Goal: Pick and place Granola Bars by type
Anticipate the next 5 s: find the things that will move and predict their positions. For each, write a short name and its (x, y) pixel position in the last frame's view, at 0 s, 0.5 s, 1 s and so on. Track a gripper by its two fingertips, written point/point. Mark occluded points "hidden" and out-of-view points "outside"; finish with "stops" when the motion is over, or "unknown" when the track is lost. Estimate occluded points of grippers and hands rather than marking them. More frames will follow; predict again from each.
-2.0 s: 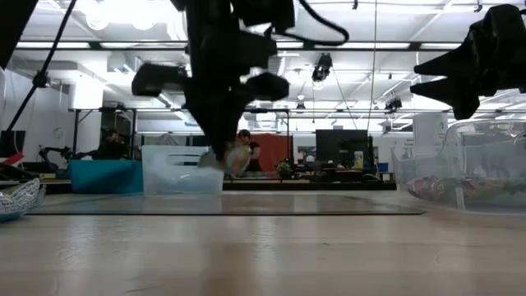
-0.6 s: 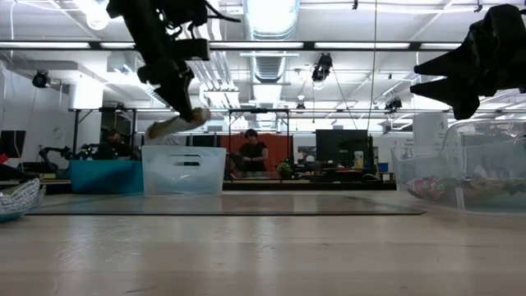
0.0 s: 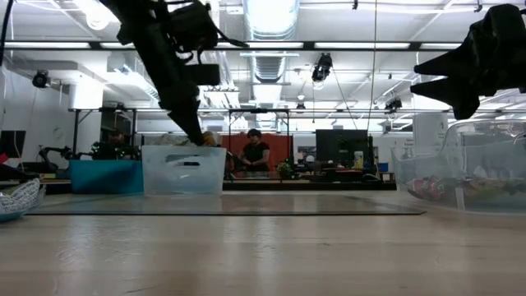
white and orange granola bar: (188, 149) (181, 161) (181, 171) (185, 175) stops
robot's left gripper: (201, 139)/(201, 139) (201, 153)/(201, 153) (204, 151)/(204, 150) (193, 144)/(194, 142) (172, 112)/(164, 111) (118, 66)/(94, 59) outside outside (44, 68)/(1, 67) (113, 80)/(102, 68) (85, 116)/(103, 106)

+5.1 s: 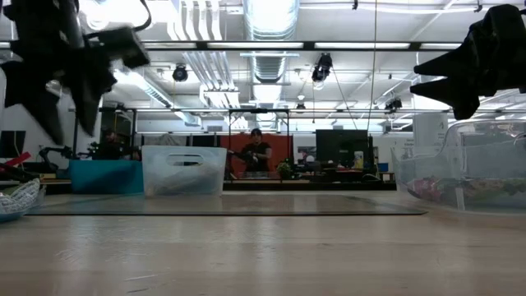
blue and white granola bar: (13, 201) (13, 201) (13, 201) (12, 202) (10, 203) (8, 197) (19, 172) (66, 129) (181, 83) (240, 28) (256, 2)
robot's left gripper: (66, 128)/(89, 121) (16, 139)/(54, 136) outside/(44, 141) outside/(48, 164) outside/(42, 189) outside/(3, 194) (26, 162)/(31, 161) (90, 126)/(92, 125) (205, 66)/(205, 65) (241, 8)/(241, 7) outside
robot's right gripper: (414, 73)/(410, 89) (414, 73)/(410, 89) (414, 73)/(410, 89) (414, 73)/(410, 89) (414, 73)/(410, 89) (414, 73)/(410, 89) (414, 73)/(410, 89) (414, 73)/(410, 89) (414, 73)/(410, 89) (414, 73)/(410, 89) (412, 52)/(409, 70)

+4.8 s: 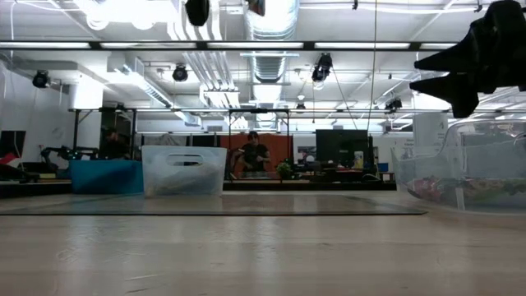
blue and white granola bar: (256, 2) hidden hidden hidden hidden hidden hidden hidden (419, 4) (477, 80) (480, 110)
robot's right gripper: (414, 68)/(410, 85) (417, 0)/(412, 21) outside outside outside outside outside outside (407, 7)/(406, 8) (480, 85)/(480, 85) (516, 149)/(516, 149)

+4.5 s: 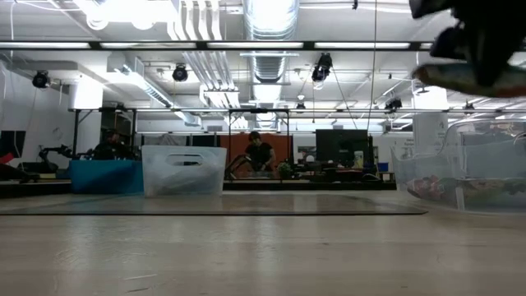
blue and white granola bar: (477, 80) (480, 110) (484, 140) (487, 164) stops
robot's right gripper: (480, 85)/(480, 85) (516, 149)/(516, 149) outside/(522, 177) outside/(495, 137) (449, 0)/(425, 36) outside outside outside outside outside outside

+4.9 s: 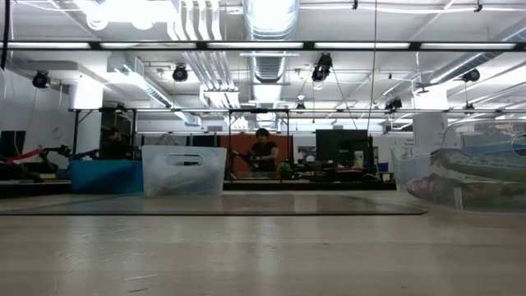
robot's left gripper: outside outside outside outside (116, 19)/(116, 19) outside outside outside outside outside outside

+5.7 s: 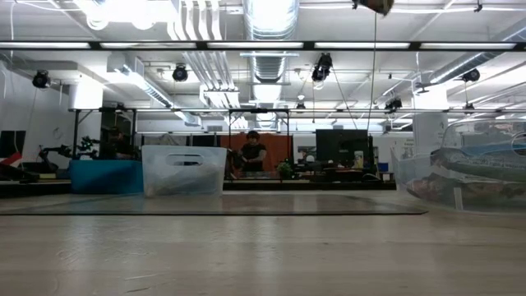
blue and green granola bar: (375, 2) (399, 39) (431, 115) (448, 160) (450, 171) stops
robot's left gripper: outside outside outside outside outside outside outside outside (132, 13)/outside (131, 23)/(127, 4) (134, 32)/(129, 13)
robot's right gripper: outside (373, 31)/(373, 31) (425, 110)/(425, 110) (451, 173)/(451, 173) (452, 165)/(440, 167) (437, 108)/(418, 121) (395, 13)/(393, 41) (408, 12)/(398, 38) (424, 10)/(406, 43) (429, 28)/(413, 59) (433, 45)/(420, 72)

